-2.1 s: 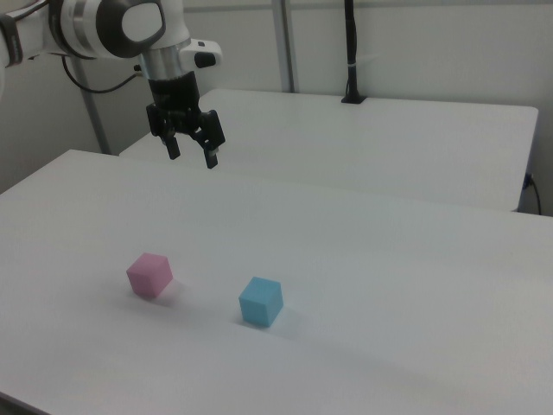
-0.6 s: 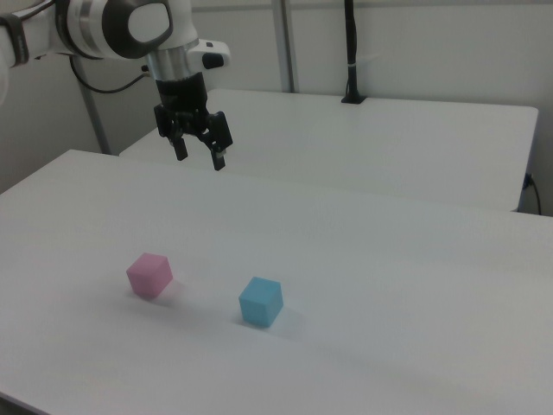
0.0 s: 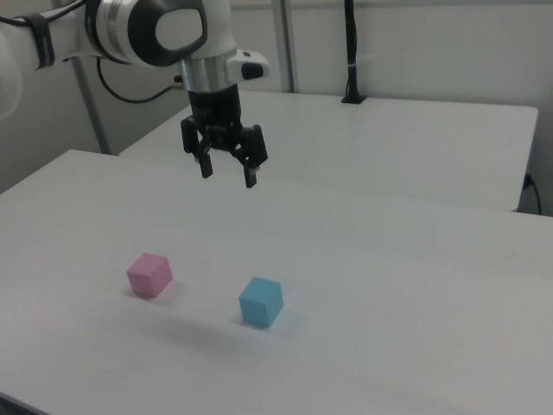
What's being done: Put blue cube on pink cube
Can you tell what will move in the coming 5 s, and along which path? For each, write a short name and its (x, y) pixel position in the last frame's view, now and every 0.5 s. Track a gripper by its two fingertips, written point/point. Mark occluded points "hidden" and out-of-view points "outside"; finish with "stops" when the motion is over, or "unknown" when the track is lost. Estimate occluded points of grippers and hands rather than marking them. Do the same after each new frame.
blue cube: (261, 302) (261, 302) (261, 302) (261, 302) (262, 302) (263, 302) (262, 284) (256, 254) (247, 225) (221, 205) (169, 200)
gripper: (251, 186)/(211, 178) (252, 250)/(212, 240) (274, 288)/(236, 277) (278, 302)/(239, 292) (281, 306)/(242, 298) (280, 307)/(253, 302) (280, 301)/(254, 296) (274, 251)/(248, 248) (261, 222)/(235, 220) (244, 205)/(219, 202) (181, 200)/(158, 198)

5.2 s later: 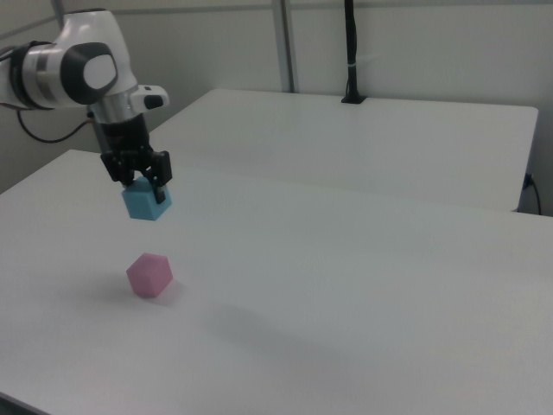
blue cube: (147, 198) (143, 219) (140, 240) (139, 245) (138, 247) (139, 249) stops
gripper: (161, 202)/(139, 200) (147, 218)/(124, 214) (153, 245)/(131, 241) (151, 256)/(131, 250) (151, 253)/(130, 247) (152, 253)/(130, 248) (153, 254)/(131, 249) (159, 254)/(125, 248) (153, 238)/(118, 233) (152, 204)/(115, 200) (193, 169)/(157, 164)

